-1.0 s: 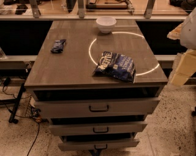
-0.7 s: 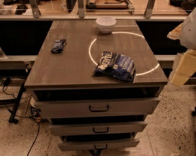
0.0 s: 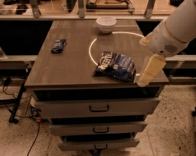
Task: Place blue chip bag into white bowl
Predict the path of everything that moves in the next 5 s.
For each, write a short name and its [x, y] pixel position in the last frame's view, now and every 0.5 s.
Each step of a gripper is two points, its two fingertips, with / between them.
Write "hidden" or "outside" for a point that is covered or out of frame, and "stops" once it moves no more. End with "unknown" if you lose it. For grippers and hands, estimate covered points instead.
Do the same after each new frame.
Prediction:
blue chip bag: [116, 66] [116, 66] [116, 64] [116, 59] [116, 55] [117, 41] [115, 37] [110, 28] [105, 19] [103, 13] [100, 6]
robot gripper: [141, 84]/[140, 42] [129, 81]/[132, 43] [124, 75]/[128, 45] [124, 67]/[127, 47] [123, 59]/[126, 49] [125, 46]/[127, 37] [123, 41]/[125, 33] [118, 33]/[120, 24] [113, 24]/[115, 16] [109, 16]/[111, 10] [105, 8]/[107, 4]

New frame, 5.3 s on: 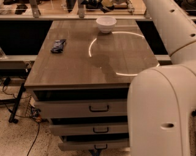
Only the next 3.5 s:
blue chip bag: [98, 2] [100, 5] [101, 8] [102, 11] [104, 14] [105, 16] stops
robot gripper: [102, 3]/[105, 0] [103, 7]/[105, 4] [104, 11]/[106, 7] [103, 15]/[105, 6] [103, 20]/[104, 6] [102, 23]/[104, 6] outside outside

